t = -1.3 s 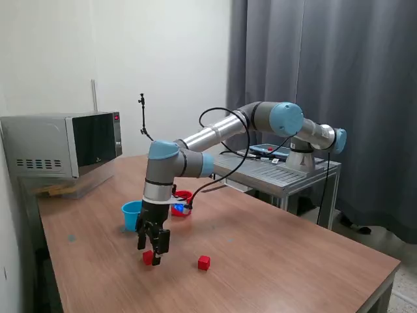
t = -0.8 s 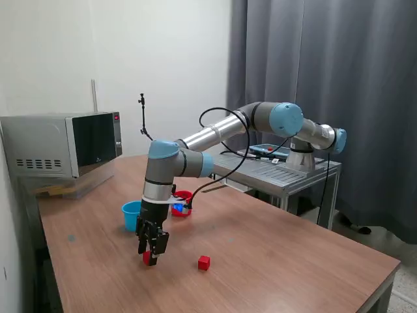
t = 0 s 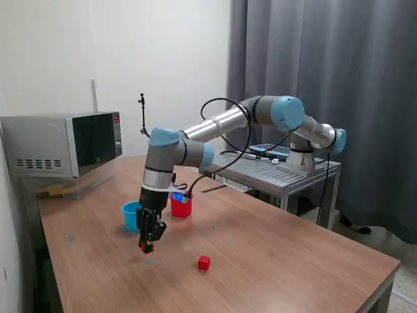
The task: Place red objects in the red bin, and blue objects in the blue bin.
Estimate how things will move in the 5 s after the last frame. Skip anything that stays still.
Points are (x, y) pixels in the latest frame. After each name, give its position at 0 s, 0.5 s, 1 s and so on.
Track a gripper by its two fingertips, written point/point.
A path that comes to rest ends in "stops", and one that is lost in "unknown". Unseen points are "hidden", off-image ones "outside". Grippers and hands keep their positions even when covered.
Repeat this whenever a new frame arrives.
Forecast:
red cube: (147, 247) (162, 226) (178, 205) (193, 185) (189, 182) (187, 182) (186, 187) (185, 188) hidden hidden hidden
gripper: (146, 250)/(146, 250) (159, 197)/(159, 197) (185, 183)/(185, 183) (192, 186)/(192, 186) (187, 181)/(187, 181) (184, 182)/(184, 182) (184, 188)/(184, 188) (183, 189)/(183, 189) (182, 184)/(185, 190) (190, 186)/(200, 194) (219, 221)/(245, 226)

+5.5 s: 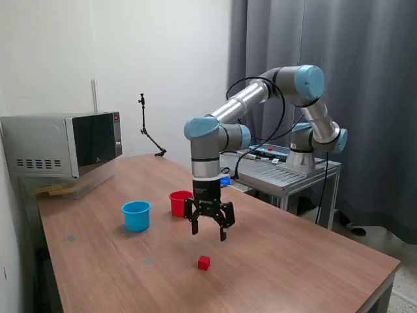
gripper: (198, 233)/(224, 239) (196, 244)/(222, 248) (200, 253)/(224, 255) (176, 234)/(198, 244) (173, 227)/(196, 238) (184, 231)/(209, 241) (194, 238)/(221, 247) (201, 246)/(228, 255) (198, 250)/(226, 259) (196, 253)/(224, 261) (195, 255)/(223, 263)

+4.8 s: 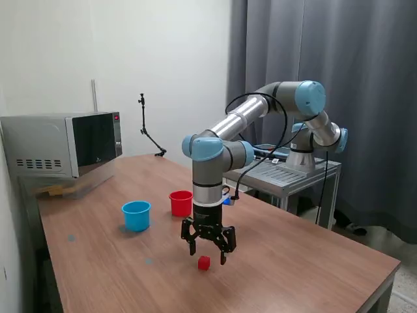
red cube: (204, 263) (204, 263) (204, 263) (204, 263) (205, 263) (198, 247) (189, 209) (191, 189) (188, 188) (184, 186) (183, 186)
gripper: (195, 254)/(223, 262) (195, 256)/(223, 264) (194, 257)/(222, 265) (193, 257)/(221, 265) (206, 265)/(206, 265) (203, 258)/(203, 258) (185, 202)/(185, 202) (194, 191)/(194, 191) (188, 189)/(188, 189) (184, 187)/(184, 187) (183, 187)/(183, 187)

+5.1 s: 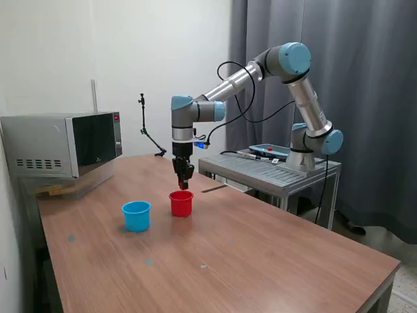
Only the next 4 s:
gripper: (183, 187)/(183, 187) (178, 180)/(188, 187) (180, 160)/(191, 165) (215, 111)/(229, 113) (243, 110)/(262, 108) stops

